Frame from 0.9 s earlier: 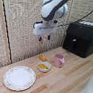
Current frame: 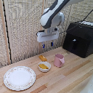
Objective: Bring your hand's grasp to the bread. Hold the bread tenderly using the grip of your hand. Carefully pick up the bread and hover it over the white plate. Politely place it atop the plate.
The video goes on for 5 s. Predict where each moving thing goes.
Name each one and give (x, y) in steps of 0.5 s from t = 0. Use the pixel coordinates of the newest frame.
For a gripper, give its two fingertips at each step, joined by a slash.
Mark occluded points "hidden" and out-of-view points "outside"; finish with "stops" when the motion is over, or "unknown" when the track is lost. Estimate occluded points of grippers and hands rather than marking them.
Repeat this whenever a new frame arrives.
golden brown bread: (43, 58) (43, 58) (43, 58) (43, 58) (43, 58) (43, 58) (42, 51) (39, 48) (32, 52) (23, 66) (21, 73)
gripper: (52, 46)/(45, 47) (49, 50)/(42, 51) (48, 53)/(41, 55) (47, 57)/(40, 59) (46, 57)/(40, 59) (45, 57)/(41, 58) (44, 50)/(40, 51) (40, 47)/(35, 48) (33, 51)/(28, 52) (24, 64)/(18, 66) (20, 77)/(13, 80)

